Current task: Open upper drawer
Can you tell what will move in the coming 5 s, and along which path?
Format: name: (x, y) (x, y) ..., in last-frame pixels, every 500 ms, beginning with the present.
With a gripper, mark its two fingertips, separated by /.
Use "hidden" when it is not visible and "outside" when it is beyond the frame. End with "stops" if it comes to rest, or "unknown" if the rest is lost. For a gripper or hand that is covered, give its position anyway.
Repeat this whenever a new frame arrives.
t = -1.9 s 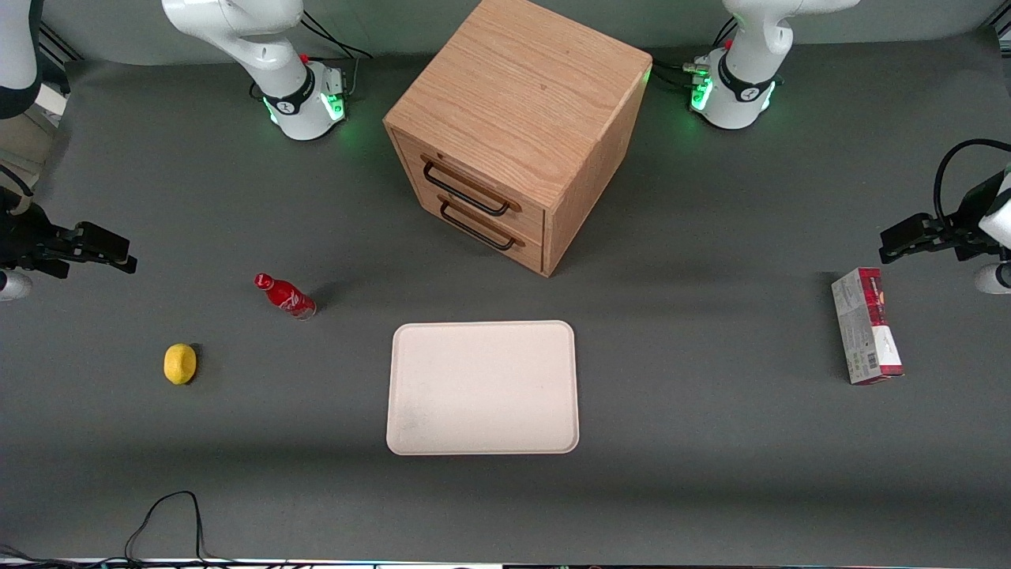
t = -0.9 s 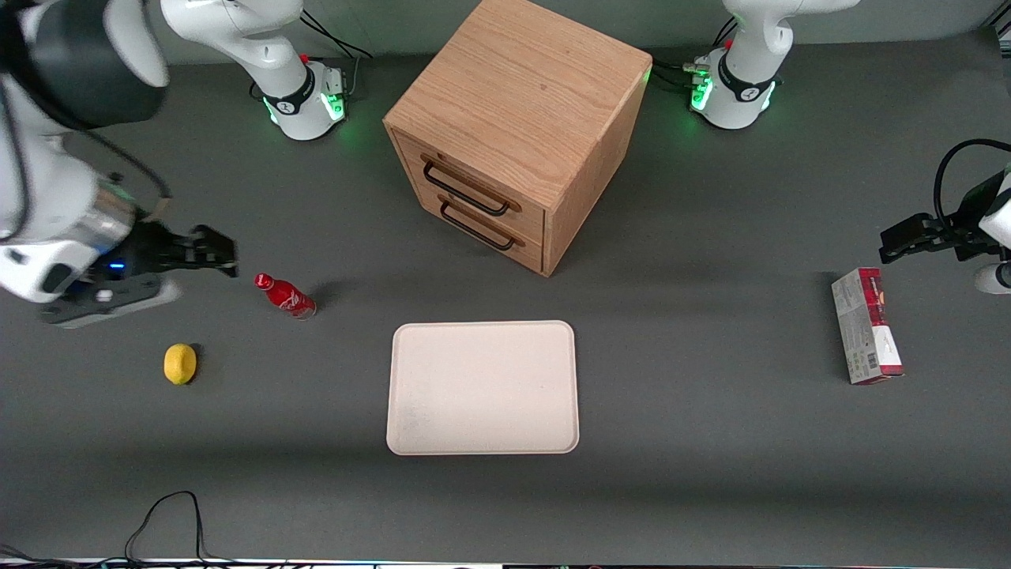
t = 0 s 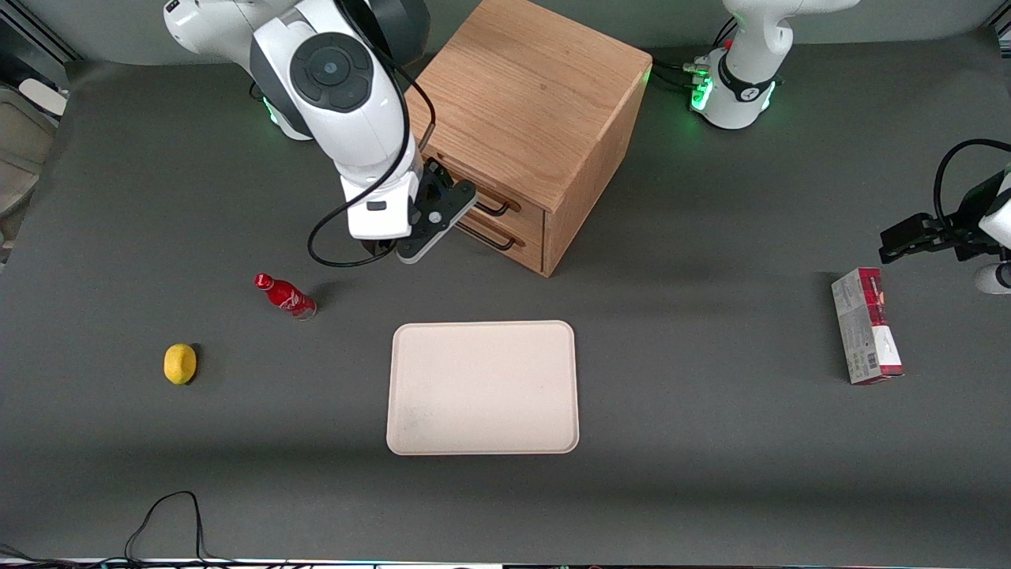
gripper: (397, 247)/(438, 207) (422, 231)/(455, 188) (417, 219)/(446, 172) (421, 218)/(449, 172) (429, 225)/(457, 180) (433, 231)/(460, 188) (439, 231)/(465, 189) (442, 239)/(468, 198) (442, 241)/(468, 200) (436, 250)/(463, 211) (432, 256)/(460, 217)

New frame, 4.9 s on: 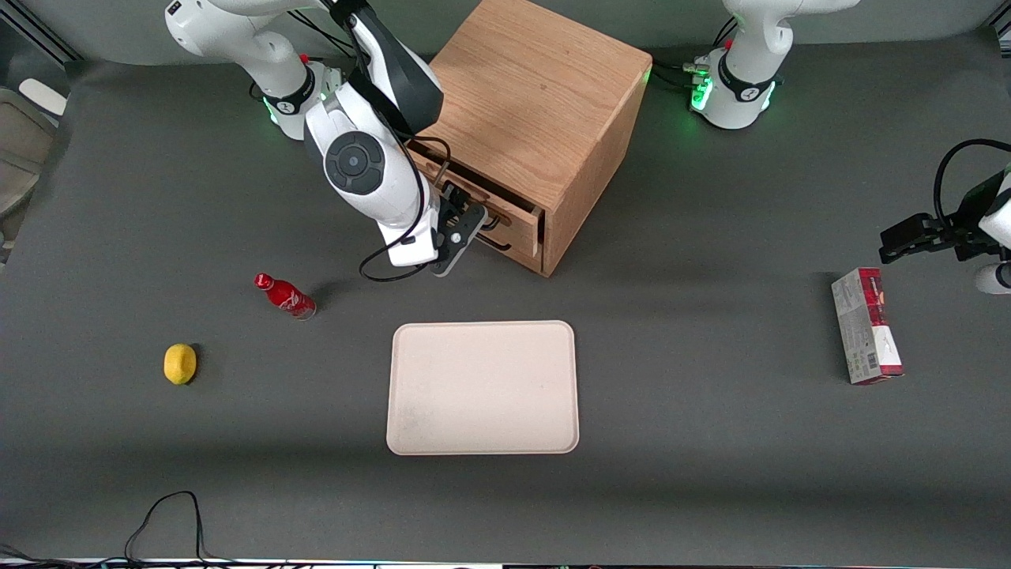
wooden upper drawer with black handle: (498, 139) (487, 155) (477, 172) (466, 188) (452, 208) (441, 223) (435, 235) stops
gripper: (433, 254)/(461, 215) (421, 266)/(451, 227) (407, 277)/(439, 239) (386, 300)/(421, 262) (371, 321)/(407, 284) (359, 336)/(396, 300) (348, 352)/(387, 317) (342, 357)/(382, 321) (309, 360)/(355, 320) (188, 332)/(248, 307) (108, 315)/(171, 304)

